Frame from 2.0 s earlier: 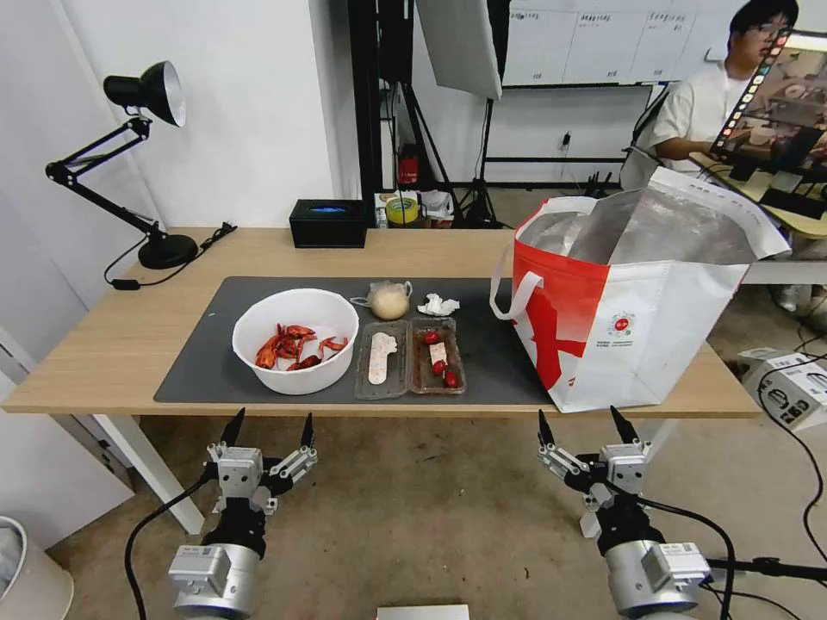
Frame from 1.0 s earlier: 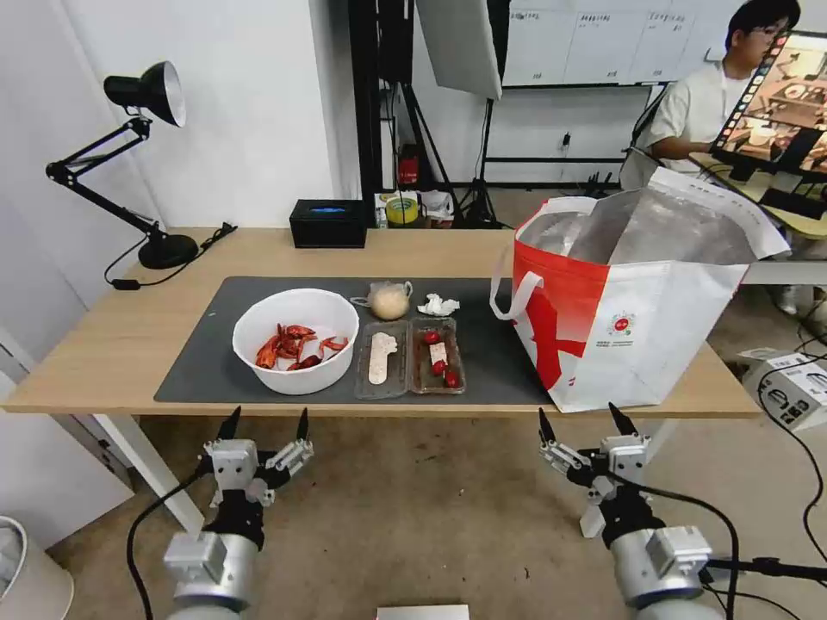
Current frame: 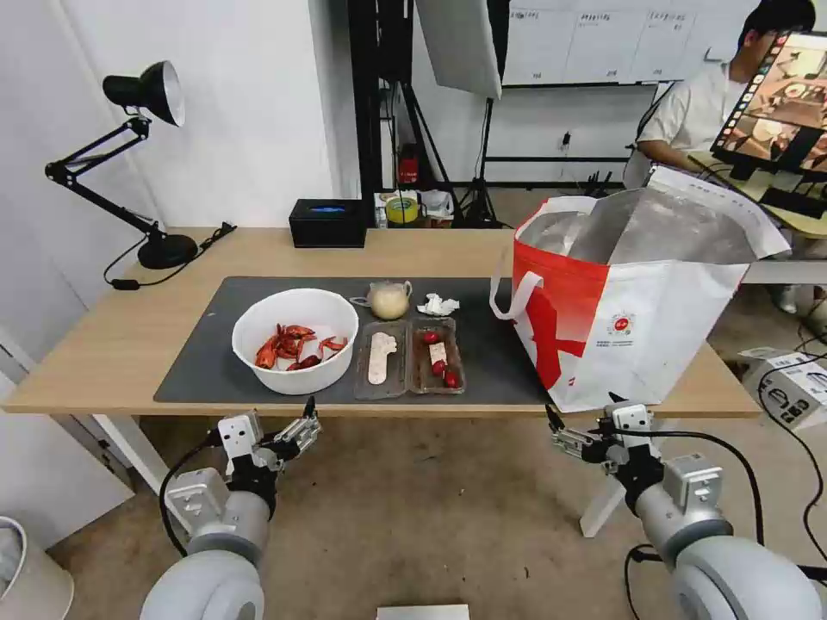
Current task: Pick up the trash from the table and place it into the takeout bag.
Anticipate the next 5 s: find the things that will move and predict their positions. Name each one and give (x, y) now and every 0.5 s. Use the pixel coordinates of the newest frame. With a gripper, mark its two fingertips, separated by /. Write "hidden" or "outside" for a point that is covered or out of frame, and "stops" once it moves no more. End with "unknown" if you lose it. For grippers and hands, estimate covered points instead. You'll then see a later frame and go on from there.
robot's left gripper: (254, 414)/(313, 398) (266, 420)/(324, 402) (319, 422)/(360, 390) (363, 427)/(385, 381) (378, 410)/(398, 364) (401, 407)/(422, 364) (408, 403)/(430, 361) (403, 401)/(424, 358) (391, 403)/(411, 360) (388, 397)/(405, 353) (386, 384)/(401, 340)
robot's right gripper: (612, 397)/(548, 409) (607, 397)/(544, 409) (605, 397)/(543, 409) (606, 401)/(544, 412) (603, 403)/(541, 415) (604, 406)/(542, 417) (604, 408)/(543, 419) (602, 409)/(541, 420) stops

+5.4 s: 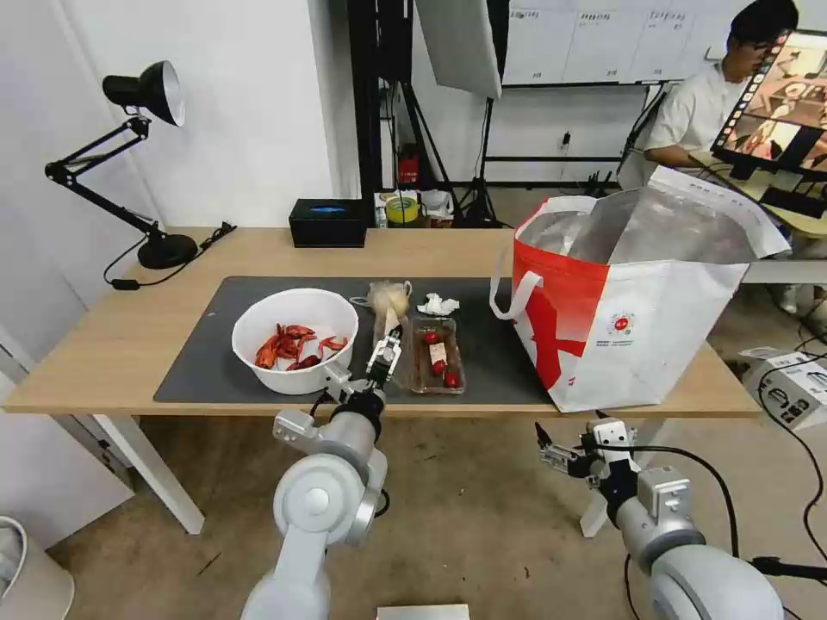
clear plastic clamshell food box: (417, 346) (426, 350) (435, 353) stops
robot's left gripper: (386, 368)/(401, 324) (400, 360)/(416, 317) (428, 359)/(451, 318) (422, 352)/(457, 329) (423, 340)/(441, 342) (439, 362)/(440, 362) stops
robot's right gripper: (599, 415)/(538, 427) (600, 416)/(539, 427) (607, 416)/(545, 427) (608, 413)/(546, 424) (577, 389)/(527, 381) (526, 374)/(496, 352) (512, 356)/(487, 331) (503, 353)/(478, 328) (490, 349)/(462, 325) (475, 351)/(442, 329) (466, 351)/(430, 330)

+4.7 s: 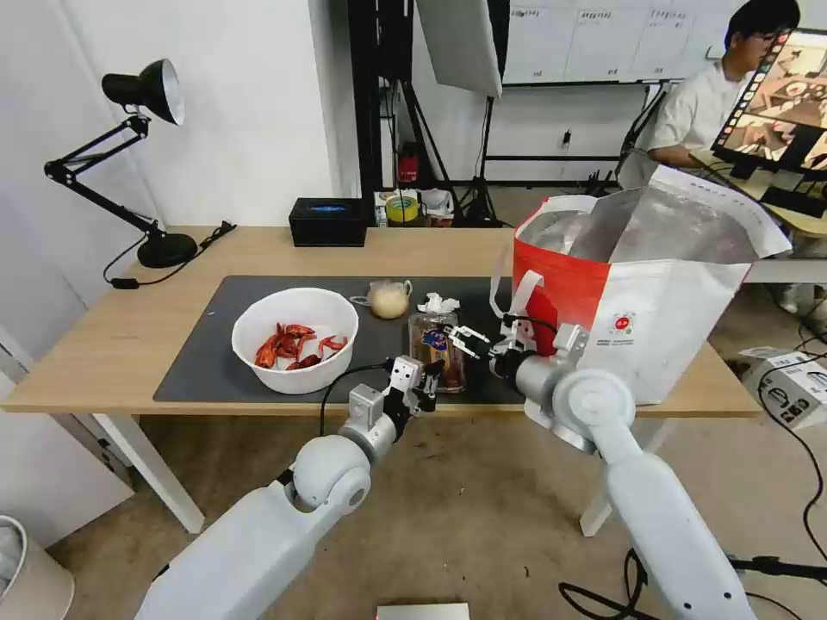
clear plastic clamshell food box: (437, 354) (437, 354) (435, 354) (434, 354) (432, 354) (427, 355) (428, 345) (430, 332) (475, 254) (579, 150) (632, 181)
robot's left gripper: (443, 362)/(443, 362) (442, 360)/(443, 360) (442, 357)/(443, 357) (443, 358)/(443, 358) (442, 358)/(442, 358) (438, 356)/(438, 356) (399, 354)/(399, 354) (368, 372)/(395, 380) (337, 389)/(391, 401) (340, 399)/(395, 409) (345, 400)/(400, 411)
robot's right gripper: (473, 349)/(438, 327) (460, 350)/(423, 330) (452, 343)/(414, 323) (449, 355)/(411, 336) (445, 354)/(420, 342) (440, 349)/(437, 348) (438, 347)/(438, 347) (442, 317)/(442, 317) (480, 223)/(480, 223) (614, 138)/(613, 138) (666, 177)/(666, 177)

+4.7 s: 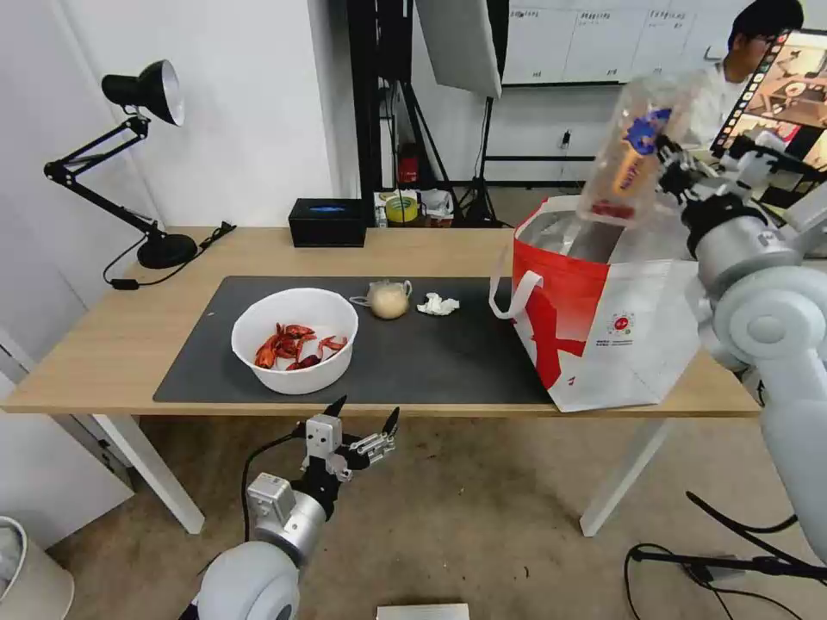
clear plastic clamshell food box: (636, 151) (629, 201) (614, 217) hidden hidden hidden hidden hidden hidden hidden hidden
robot's left gripper: (343, 400)/(398, 410) (346, 401)/(400, 412) (345, 399)/(400, 410) (344, 397)/(399, 408) (336, 396)/(391, 406) (319, 400)/(374, 409) (306, 408)/(361, 415) (294, 417)/(348, 422) (285, 418)/(339, 423) (274, 421)/(328, 427) (274, 421)/(327, 427)
robot's right gripper: (664, 142)/(664, 142) (653, 193)/(652, 193) (634, 209)/(634, 209) (628, 230)/(607, 213) (605, 208)/(560, 185) (531, 268)/(477, 286) (517, 343)/(466, 360) (521, 405)/(469, 417) (525, 426)/(473, 436) (529, 418)/(478, 427) (532, 416)/(480, 425)

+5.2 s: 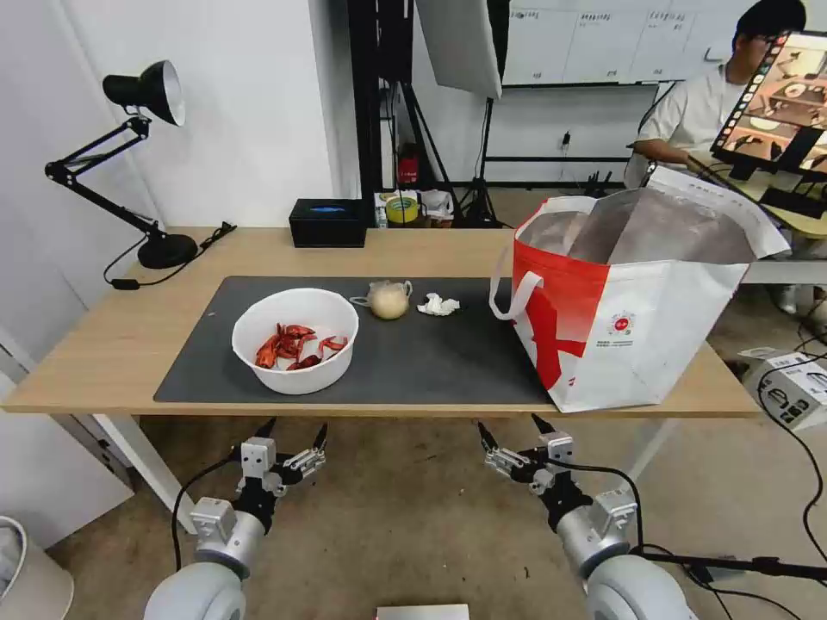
crumpled white tissue: (438, 305) (438, 305) (438, 305) (438, 305) (438, 305) (438, 305) hidden hidden hidden hidden (425, 289)
robot's left gripper: (273, 421)/(326, 426) (273, 423)/(326, 427) (270, 426)/(325, 431) (279, 428)/(333, 433) (280, 428)/(333, 433) (279, 429)/(333, 434) (280, 430)/(334, 436) (283, 430)/(337, 436) stops
robot's right gripper: (532, 419)/(480, 427) (497, 387)/(446, 399) (450, 345)/(400, 354) (452, 311)/(402, 316) (469, 292)/(421, 294) (472, 297)/(426, 297) (469, 300)/(424, 302) (461, 300)/(417, 305) (456, 303)/(419, 307) (449, 305)/(432, 306) (433, 298)/(432, 298)

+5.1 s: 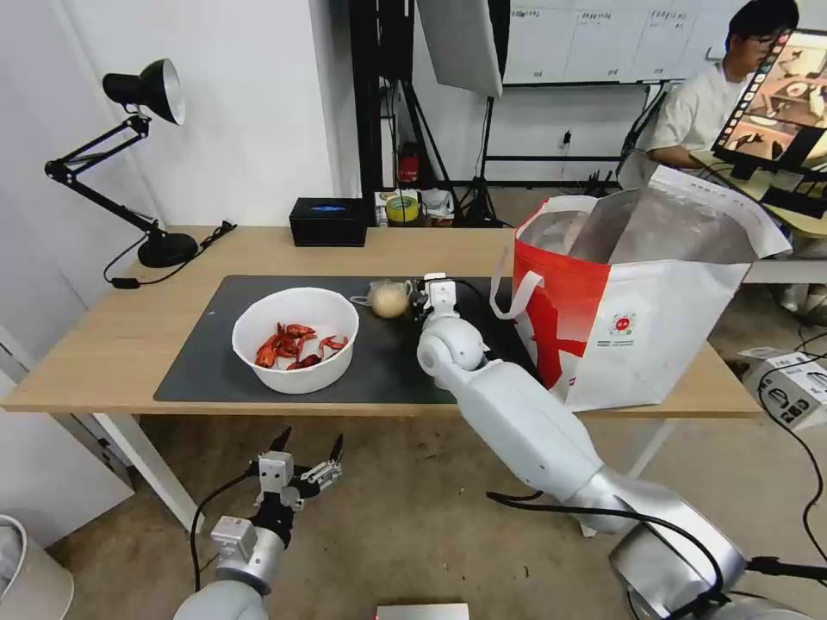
crumpled white tissue: (425, 289) (430, 248) (507, 188) (597, 162) (616, 190) hidden hidden hidden hidden hidden hidden
robot's right gripper: (430, 293)/(430, 293) (431, 251)/(430, 251) (513, 184)/(513, 184) (601, 167)/(600, 167) (627, 200)/(611, 197) (645, 207)/(592, 199) (601, 200)/(538, 200) (543, 245)/(483, 262) (525, 326)/(468, 346) (523, 404)/(467, 420) (527, 431)/(472, 446)

